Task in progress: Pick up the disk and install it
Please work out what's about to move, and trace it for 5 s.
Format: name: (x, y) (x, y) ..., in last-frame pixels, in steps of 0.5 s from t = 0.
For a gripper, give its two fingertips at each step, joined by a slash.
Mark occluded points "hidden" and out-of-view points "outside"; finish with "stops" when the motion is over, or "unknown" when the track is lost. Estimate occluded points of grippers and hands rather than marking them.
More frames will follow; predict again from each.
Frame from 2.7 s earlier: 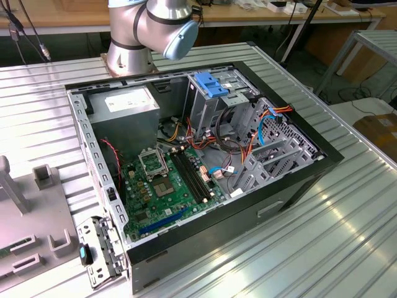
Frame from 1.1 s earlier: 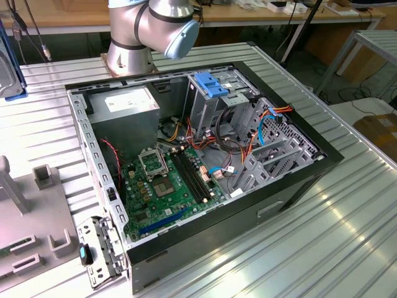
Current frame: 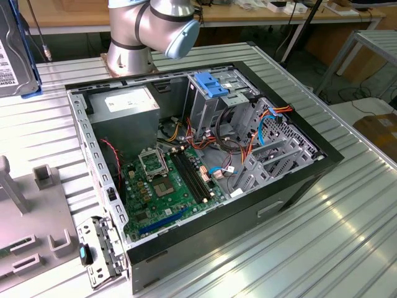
hard disk in blue caddy: (0, 46) (4, 45) (10, 44) (17, 43) (25, 42) (33, 42) (40, 42) (48, 41) (57, 40) (66, 39) (76, 38)
gripper: outside outside outside outside outside outside outside (9, 4)/(13, 16) (23, 4)/(26, 15) (35, 4)/(40, 15) (45, 3)/(50, 14)

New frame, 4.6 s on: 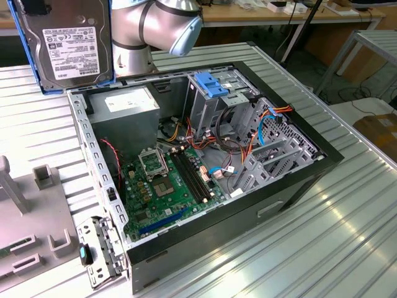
hard disk in blue caddy: (68, 39) (78, 38) (88, 37) (99, 37) (109, 36) (116, 35) (123, 35) (127, 35) (131, 36) (132, 38) (134, 40)
gripper: (37, 4)/(42, 15) (48, 3)/(53, 14) (60, 3)/(66, 14) (73, 3)/(79, 13) (84, 3)/(90, 13) (92, 3)/(98, 13) (102, 3)/(108, 12) (108, 3)/(114, 12) (108, 3)/(114, 12) (108, 3)/(115, 13) (110, 6)/(117, 16)

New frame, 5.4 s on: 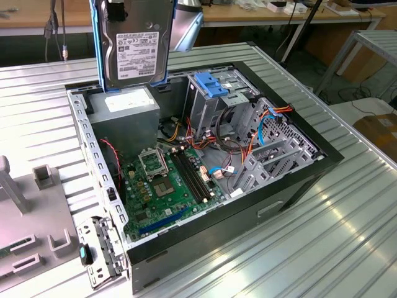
hard disk in blue caddy: (135, 42) (138, 48) (141, 53) (145, 59) (152, 61) (160, 63) (168, 65) (177, 66) (189, 66) (199, 66) (208, 69)
gripper: (112, 10)/(119, 20) (116, 16)/(123, 27) (120, 22)/(127, 33) (123, 27)/(130, 39) (126, 33)/(134, 45) (130, 37)/(138, 49) (144, 37)/(152, 49) (156, 37)/(165, 48) (167, 37)/(175, 48) (182, 37)/(191, 47) (189, 39)/(198, 50)

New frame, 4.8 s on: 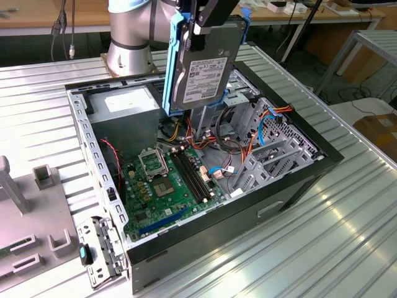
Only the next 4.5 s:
hard disk in blue caddy: (205, 66) (212, 73) (219, 76) (227, 75) (236, 74) (244, 74) (249, 79) (254, 84) (264, 92) (270, 92)
gripper: (187, 37)/(196, 48) (193, 43)/(203, 54) (201, 48)/(211, 59) (210, 48)/(220, 59) (223, 47)/(234, 57) (230, 48)/(241, 59) (235, 53)/(246, 64) (241, 59)/(253, 70) (251, 66)/(263, 77) (261, 67)/(273, 78)

